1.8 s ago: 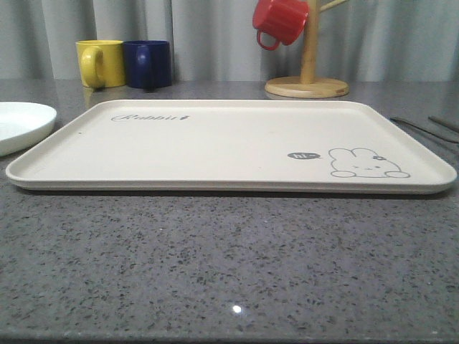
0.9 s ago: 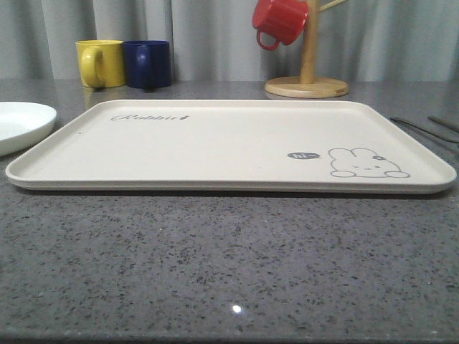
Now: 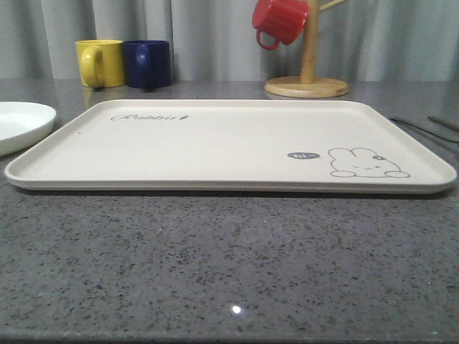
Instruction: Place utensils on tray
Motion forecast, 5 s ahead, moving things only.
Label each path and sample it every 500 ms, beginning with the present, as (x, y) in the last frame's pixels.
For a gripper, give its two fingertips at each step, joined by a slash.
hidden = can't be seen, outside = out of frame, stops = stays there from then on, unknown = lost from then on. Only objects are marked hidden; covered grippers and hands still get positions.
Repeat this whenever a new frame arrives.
white plate: (23, 127) (23, 127) (23, 127) (22, 127) (22, 127) (42, 119) (86, 99) (131, 78) (156, 120) (160, 134) (161, 137)
robot's left gripper: outside outside outside outside outside outside outside (24, 8)/(25, 7) (66, 63)/(67, 63) (61, 69)/(78, 64) outside

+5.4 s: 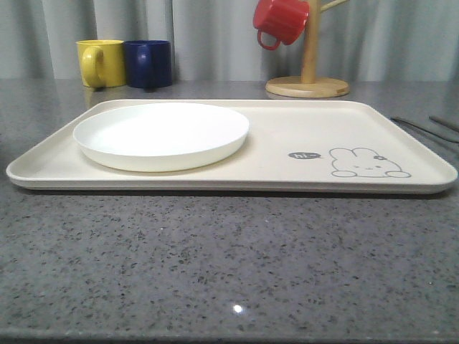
metal fork: (426, 130) (426, 130) (426, 130) (426, 130) (426, 130) (426, 130) (426, 130) (426, 130) (426, 130) (425, 102) (365, 118)
robot's right gripper: outside outside outside outside outside outside (424, 89)/outside (423, 125)/outside (432, 132)/(451, 132) (435, 108)/(440, 109) (347, 58)/(352, 58)

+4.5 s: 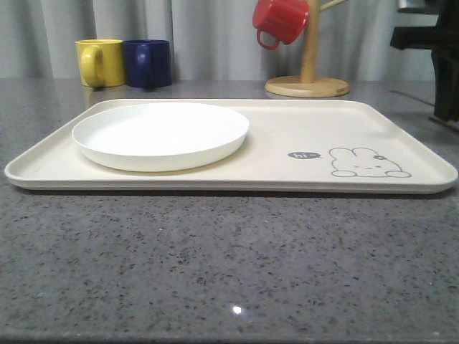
metal fork: (425, 102) (365, 118) (305, 134) (293, 140) (292, 144) stops
metal chopsticks: (445, 123) (445, 123) (445, 123) (445, 123) (445, 123) (445, 123) (445, 123) (445, 123) (443, 116) (422, 102) (377, 124)
robot's right gripper: (435, 108)/(440, 109) (347, 58)/(352, 58) (282, 108)/(287, 109) (272, 128)/(284, 130) (260, 94)/(288, 99) (393, 54)/(422, 56) (454, 85)/outside (446, 125)/outside outside (412, 78)/(420, 79) (317, 79)/(325, 80)

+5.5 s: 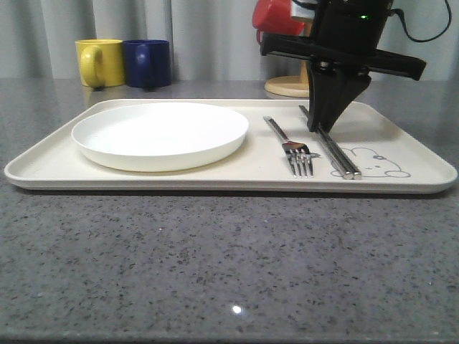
robot's right gripper: (306, 115)/(314, 117) (298, 120)/(320, 124) (346, 52)/(368, 56) outside outside outside outside outside outside (439, 46)/(445, 47) (353, 87)/(358, 88)

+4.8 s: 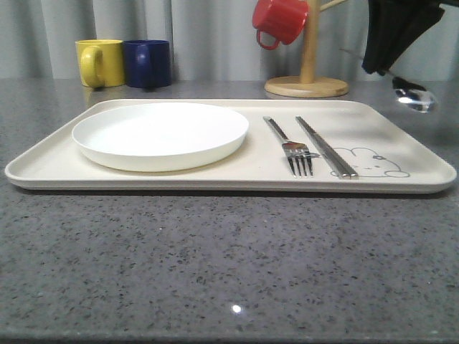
metal spoon: (399, 85) (382, 148) (378, 149) stops
robot's right gripper: (364, 53)/(369, 54) (348, 120)/(353, 121) (335, 117)/(364, 122) (409, 14)/(442, 15) outside outside outside outside outside outside outside

